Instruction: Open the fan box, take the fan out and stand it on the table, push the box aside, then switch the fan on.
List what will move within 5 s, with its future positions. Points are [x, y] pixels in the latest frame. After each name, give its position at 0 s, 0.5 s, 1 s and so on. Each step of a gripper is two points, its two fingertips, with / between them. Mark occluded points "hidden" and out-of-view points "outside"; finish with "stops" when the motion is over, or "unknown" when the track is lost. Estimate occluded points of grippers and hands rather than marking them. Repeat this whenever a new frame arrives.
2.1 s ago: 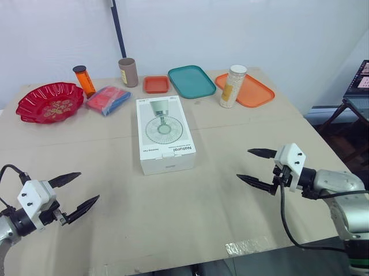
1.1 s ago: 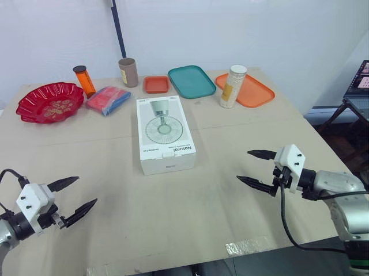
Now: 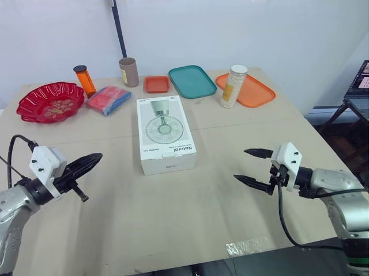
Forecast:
left gripper: [102, 154]/[103, 156] [131, 141]/[131, 144] [151, 139]/[152, 140] [158, 139]/[159, 142] [161, 140]/[161, 142] stops
right gripper: [243, 151]/[233, 175] [242, 148]/[232, 172] [237, 147]/[226, 170] [232, 146]/[221, 169] [217, 141]/[207, 168] [193, 135]/[185, 163] [177, 132]/[168, 158] [174, 129]/[165, 155] [176, 126]/[167, 152] [181, 123]/[171, 148] [196, 139]/[187, 165]

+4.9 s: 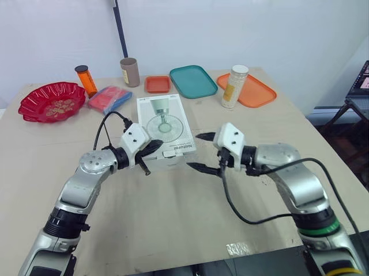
white fan box: [165, 134] [164, 135] [164, 135] [165, 141] stops
left gripper: [163, 141]/[163, 143] [161, 141]/[162, 143] [161, 141]/[161, 144] [160, 141]/[160, 144] [159, 142]/[159, 144] [159, 142]/[159, 144] [158, 142]/[159, 144] [158, 142]/[159, 144] [157, 142]/[158, 144] [154, 143]/[154, 145] [140, 145]/[141, 147]
right gripper: [195, 136]/[186, 163] [199, 148]/[192, 175] [193, 152]/[186, 179] [187, 160]/[184, 188] [187, 164]/[184, 192] [195, 156]/[186, 179] [192, 158]/[183, 178] [190, 160]/[182, 181] [188, 161]/[181, 184] [190, 159]/[184, 183] [187, 151]/[180, 175]

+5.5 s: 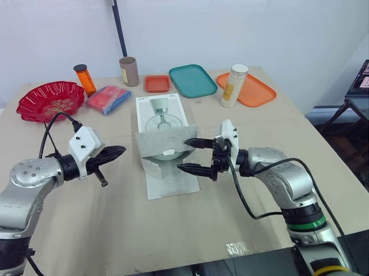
left gripper: [126, 147]/[126, 150] [131, 146]/[131, 148] [148, 138]/[149, 140] [153, 137]/[153, 139] [155, 137]/[156, 139] [157, 138]/[158, 140] [159, 139]/[159, 141] [161, 140]/[162, 142] [163, 141]/[163, 143] stops
right gripper: [184, 142]/[176, 166] [182, 138]/[173, 161] [181, 138]/[170, 159] [180, 143]/[173, 160] [180, 148]/[176, 161] [178, 158]/[177, 165] [179, 166]/[180, 168] [189, 166]/[190, 168] [195, 164]/[196, 167] [196, 161]/[197, 163] [197, 157]/[198, 159]

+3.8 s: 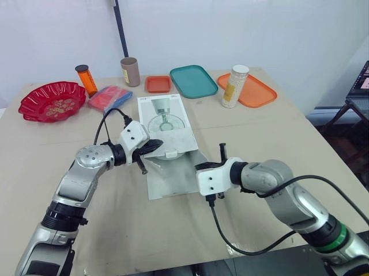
left gripper: [163, 141]/[163, 143] [163, 141]/[164, 143] [164, 141]/[164, 143] [165, 141]/[165, 143] [156, 137]/[156, 139] [147, 134]/[148, 137] [149, 142]/[149, 145] [160, 156]/[160, 158] [168, 168]/[168, 169] [167, 162]/[168, 164] [155, 165]/[156, 167]
right gripper: [194, 166]/[196, 168] [195, 162]/[197, 165] [197, 159]/[198, 161] [198, 155]/[199, 157] [191, 138]/[192, 141] [183, 130]/[183, 132] [175, 138]/[175, 140] [172, 138]/[172, 140] [171, 138]/[171, 140] [170, 139]/[171, 141] [169, 140]/[169, 142]

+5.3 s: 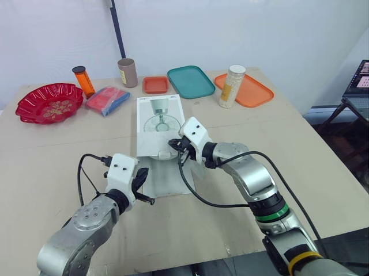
left gripper: [147, 167]/[149, 169] [135, 162]/[137, 164] [127, 156]/[129, 157] [131, 145]/[133, 147] [130, 144]/[131, 146] [125, 144]/[126, 145] [121, 149]/[123, 151] [129, 159]/[130, 161] [137, 164]/[138, 166] [145, 170]/[146, 172] [153, 169]/[154, 172]

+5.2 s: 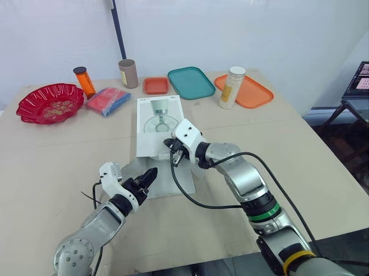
left gripper: [156, 167]/[157, 170] [162, 163]/[163, 166] [165, 160]/[166, 163] [164, 159]/[166, 162] [164, 159]/[165, 163] [162, 159]/[164, 163] [163, 158]/[165, 163] [164, 156]/[166, 161] [164, 152]/[166, 157] [164, 150]/[167, 154] [165, 149]/[167, 153]

